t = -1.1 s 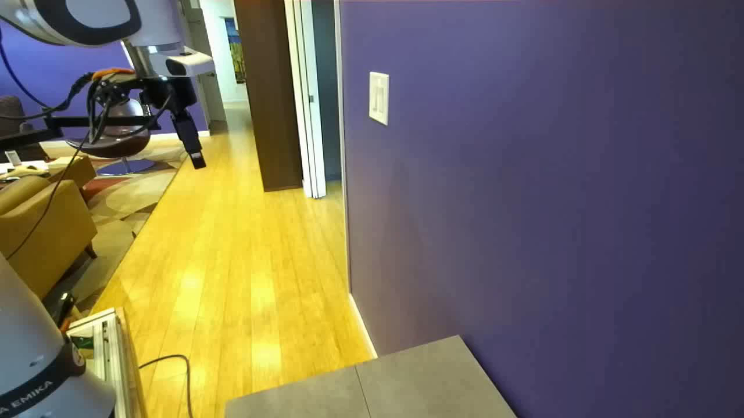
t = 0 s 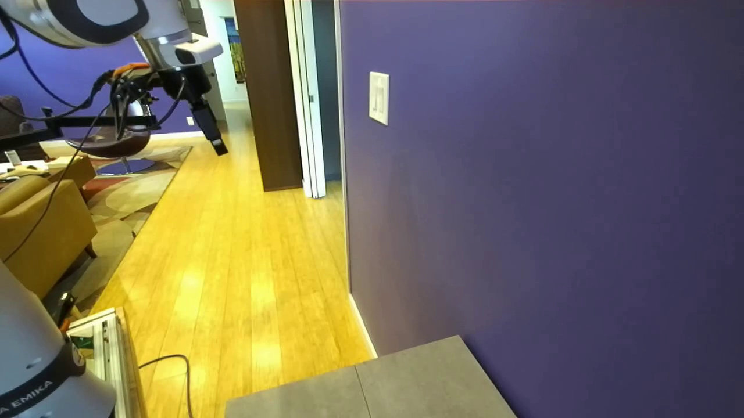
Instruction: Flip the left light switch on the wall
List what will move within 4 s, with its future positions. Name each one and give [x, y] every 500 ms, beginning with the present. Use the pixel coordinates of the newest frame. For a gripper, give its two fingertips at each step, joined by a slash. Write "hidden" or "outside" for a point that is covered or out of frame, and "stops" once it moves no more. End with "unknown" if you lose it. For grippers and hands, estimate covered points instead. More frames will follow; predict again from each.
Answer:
gripper: [224, 153]/[219, 139] [267, 135]/[263, 117] [303, 128]/[303, 112] [327, 108]/[328, 103] [349, 97]/[349, 96] [362, 101]/[362, 101] [370, 104]/[370, 104] [359, 115]/[359, 114] [310, 108]/[309, 101]

